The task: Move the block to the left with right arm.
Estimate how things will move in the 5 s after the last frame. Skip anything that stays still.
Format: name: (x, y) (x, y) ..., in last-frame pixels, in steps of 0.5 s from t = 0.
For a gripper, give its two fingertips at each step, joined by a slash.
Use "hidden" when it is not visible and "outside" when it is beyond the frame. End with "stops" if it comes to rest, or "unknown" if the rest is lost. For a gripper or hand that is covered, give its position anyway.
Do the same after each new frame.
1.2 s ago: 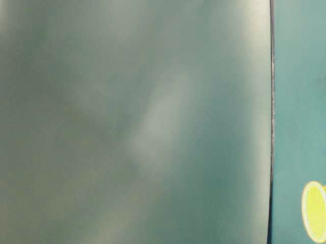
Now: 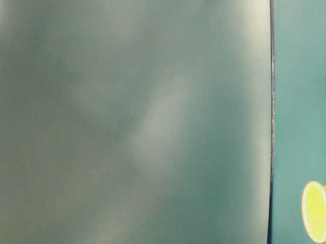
orange block: hidden hidden hidden hidden hidden hidden hidden hidden hidden (305, 67) (258, 94)
robot's right gripper: outside outside (112, 18)/(116, 23) (134, 43)/(142, 52) (232, 83)/(220, 85) (313, 86)/(283, 91) outside/(311, 92) outside outside (305, 86)/(280, 91) (250, 112)/(233, 113)

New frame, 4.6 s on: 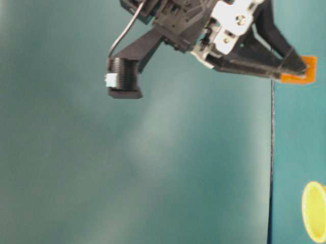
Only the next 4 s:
orange block: (298, 70) (246, 102) (219, 128) (217, 172) (216, 217) (215, 242) hidden hidden hidden
robot's right gripper: (294, 91)/(271, 95) (237, 121)/(222, 120) (204, 147)/(194, 142) (191, 196)/(181, 184) outside/(182, 229) outside outside outside outside

